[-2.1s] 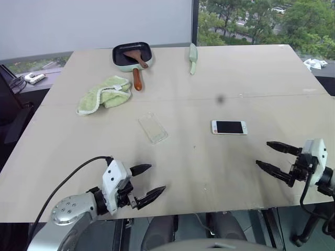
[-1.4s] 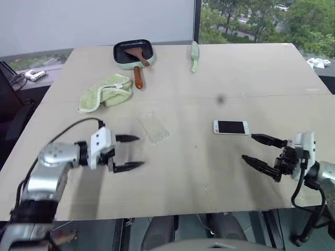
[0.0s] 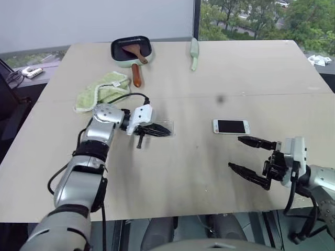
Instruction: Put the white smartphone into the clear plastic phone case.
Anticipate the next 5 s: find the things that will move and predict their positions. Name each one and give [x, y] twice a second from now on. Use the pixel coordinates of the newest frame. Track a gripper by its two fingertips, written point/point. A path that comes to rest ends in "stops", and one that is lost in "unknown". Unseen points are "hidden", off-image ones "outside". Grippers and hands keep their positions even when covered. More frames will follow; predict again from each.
clear plastic phone case: [157, 129] [157, 129] [157, 129] [157, 129] [157, 129] [157, 129] [159, 129] [160, 127] [188, 142] [203, 156] [202, 156]
left gripper: [171, 132]/[171, 134] [182, 142]/[181, 148] [155, 122]/[154, 145] [150, 125]/[150, 144] [154, 123]/[155, 139] [157, 119]/[160, 140] [158, 129]/[159, 141] [159, 132]/[159, 134] [188, 149]/[188, 152] [201, 151]/[201, 163] [184, 126]/[189, 151]
right gripper: [238, 138]/[228, 164] [237, 138]/[227, 162] [237, 137]/[226, 161] [234, 136]/[223, 160] [233, 136]/[222, 159] [232, 136]/[220, 159] [232, 137]/[220, 160] [233, 138]/[221, 161] [244, 135]/[231, 157] [258, 128]/[245, 146] [249, 116]/[242, 133]

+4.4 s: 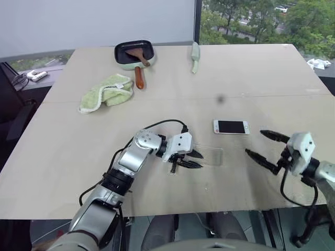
white smartphone: [231, 127] [231, 127] [231, 127] [231, 127] [231, 128] [227, 134] [215, 151] [211, 156] stops
left gripper: [204, 158]/[203, 167] [189, 125]/[193, 149] [166, 132]/[171, 157] [161, 115]/[169, 140] [164, 111]/[173, 136] [171, 115]/[178, 139] [190, 130]/[192, 145] [197, 145]/[196, 147] [196, 154]/[195, 156] stops
right gripper: [260, 131]/[245, 150] [251, 116]/[243, 133] [241, 118]/[236, 133] [240, 120]/[238, 138] [241, 123]/[239, 138] [238, 128]/[235, 146] [226, 143]/[223, 164] [223, 147]/[220, 167] [221, 151]/[219, 168] [221, 151]/[219, 168] [219, 147]/[217, 164]

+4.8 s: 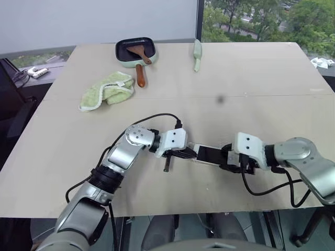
left gripper: [197, 155]/[196, 157] [199, 155]/[198, 157] [199, 167]/[198, 169] [202, 157]/[201, 159] [202, 153]/[201, 155] [202, 152]/[201, 155] [201, 152]/[201, 154] [200, 149]/[200, 151] [184, 143]/[184, 146] [183, 145]/[182, 147] [188, 148]/[188, 150]
right gripper: [221, 150]/[219, 166] [216, 144]/[215, 162] [234, 159]/[228, 176] [238, 161]/[232, 177] [240, 165]/[234, 181] [240, 162]/[233, 176] [240, 158]/[233, 172] [244, 156]/[241, 164] [239, 155]/[238, 157] [236, 156]/[235, 158] [232, 156]/[232, 158]

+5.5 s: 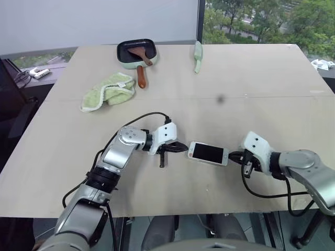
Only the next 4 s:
left gripper: [188, 147]/[188, 150] [194, 142]/[194, 144] [197, 148]/[196, 150] [197, 150]/[197, 152] [198, 150]/[198, 152] [199, 152]/[198, 154] [200, 149]/[200, 151] [173, 144]/[176, 156] [146, 141]/[152, 163]
right gripper: [228, 155]/[228, 157] [227, 153]/[226, 155] [223, 157]/[223, 159] [218, 159]/[217, 162] [214, 160]/[214, 162] [218, 155]/[218, 157] [216, 156]/[215, 158] [240, 150]/[236, 160] [267, 142]/[259, 159]

